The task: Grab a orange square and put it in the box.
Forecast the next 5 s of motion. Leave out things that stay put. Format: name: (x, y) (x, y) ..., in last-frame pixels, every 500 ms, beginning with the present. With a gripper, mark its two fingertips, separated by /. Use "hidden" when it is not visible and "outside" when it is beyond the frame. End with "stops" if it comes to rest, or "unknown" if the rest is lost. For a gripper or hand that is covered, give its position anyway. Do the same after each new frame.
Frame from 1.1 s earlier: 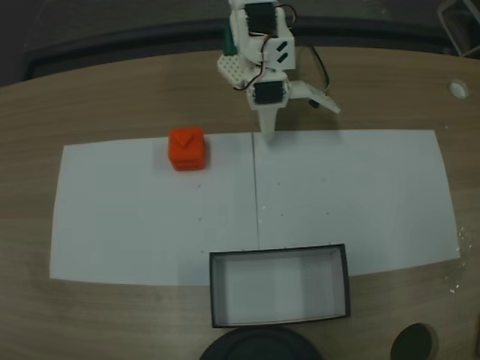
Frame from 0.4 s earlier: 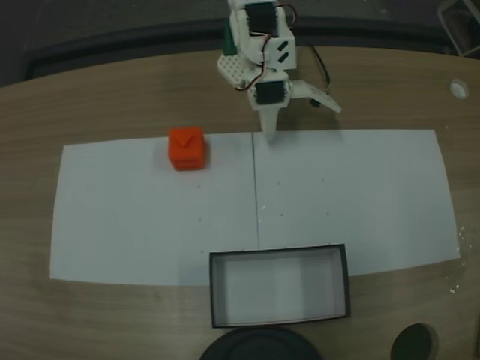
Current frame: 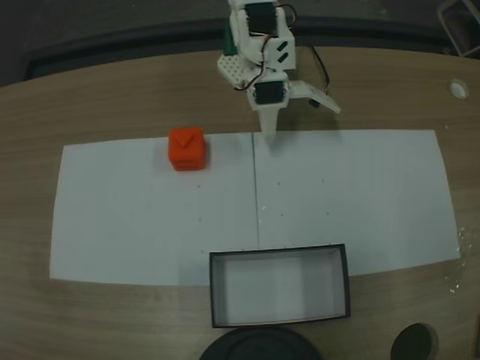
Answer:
orange cube: (187, 148) (187, 148) (187, 148) (187, 148) (187, 148) (186, 148) (257, 181) (310, 220) (294, 274) (293, 279) (293, 279)
gripper: (273, 155)/(272, 152) (246, 130)/(244, 131) (198, 142)/(222, 112) (175, 148)/(205, 110) (185, 157)/(211, 121) (181, 165)/(195, 147) (229, 193)/(234, 172) (339, 243)/(328, 224) (307, 291)/(303, 263) (319, 260)/(314, 234) (325, 57)/(325, 57)

